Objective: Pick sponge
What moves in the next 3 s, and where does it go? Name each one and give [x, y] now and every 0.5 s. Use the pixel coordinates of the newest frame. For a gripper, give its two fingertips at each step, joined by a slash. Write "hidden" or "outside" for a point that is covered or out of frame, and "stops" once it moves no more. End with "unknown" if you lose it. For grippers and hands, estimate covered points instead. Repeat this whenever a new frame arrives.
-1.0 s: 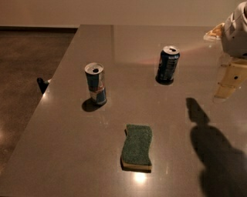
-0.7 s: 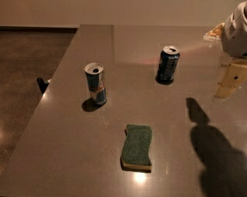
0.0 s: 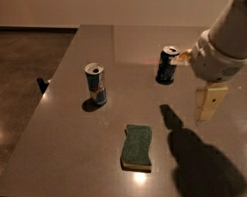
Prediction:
green and yellow sponge: [137, 147] [137, 147] [137, 147] [137, 148] [138, 151] [139, 136] [139, 121]
robot gripper: [171, 62]/[201, 124] [148, 83]/[185, 142] [132, 104]/[174, 159] [131, 114]/[167, 161] [133, 126]/[153, 156] [135, 111]/[154, 140] [137, 96]/[155, 124]

